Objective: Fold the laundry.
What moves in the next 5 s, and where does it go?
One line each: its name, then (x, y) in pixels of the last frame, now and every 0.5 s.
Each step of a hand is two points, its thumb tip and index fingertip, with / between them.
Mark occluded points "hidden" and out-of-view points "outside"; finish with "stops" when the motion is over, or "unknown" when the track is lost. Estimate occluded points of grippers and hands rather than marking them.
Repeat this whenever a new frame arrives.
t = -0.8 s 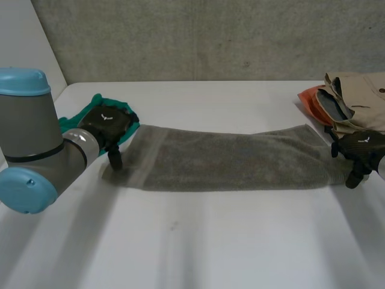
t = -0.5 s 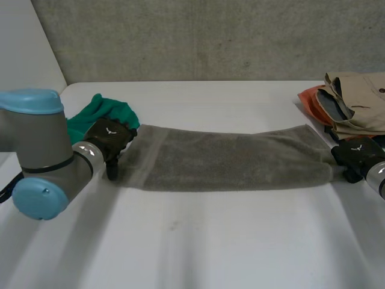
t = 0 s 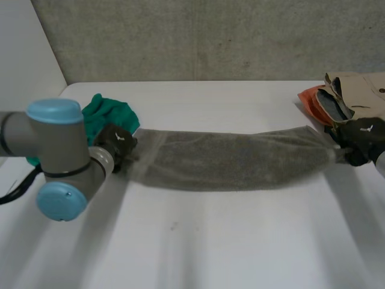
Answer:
grey towel: (229, 158) (233, 169) (232, 173) (227, 173) (222, 170) (227, 162) (227, 119) (218, 52) (209, 100) (204, 128) (204, 126)
left black-gloved robot hand: (122, 165)/(132, 153) (120, 146)/(127, 137) (116, 150)/(126, 136) (110, 171)/(127, 145) (108, 182)/(128, 150) (120, 181)/(135, 162) (125, 132)/(135, 123) (120, 52)/(128, 47) (121, 121)/(135, 100) (123, 163)/(141, 137) (129, 155)/(142, 137)
right black-gloved robot hand: (348, 160)/(341, 149) (326, 132)/(320, 122) (315, 147)/(308, 133) (311, 189)/(302, 167) (312, 188)/(305, 171) (318, 139)/(315, 126) (313, 89)/(311, 77) (300, 47)/(297, 37) (291, 126)/(286, 114) (289, 152)/(283, 140) (293, 142)/(288, 130)

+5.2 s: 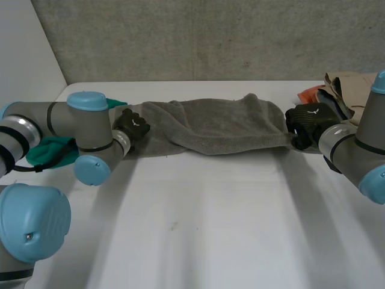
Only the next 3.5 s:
grey towel: (205, 126) (220, 126) (235, 126) (214, 132) (208, 66) (199, 112) (200, 132) (203, 169)
left black-gloved robot hand: (133, 149)/(143, 136) (128, 140)/(137, 128) (123, 131)/(131, 119) (95, 104)/(106, 90) (107, 16)/(113, 7) (115, 119)/(122, 111) (104, 148)/(112, 136) (84, 197)/(95, 184)
right black-gloved robot hand: (295, 144)/(290, 132) (307, 115)/(302, 102) (318, 86)/(314, 71) (333, 111)/(324, 96) (317, 23)/(315, 11) (289, 126)/(285, 116) (298, 162)/(292, 152) (329, 204)/(316, 194)

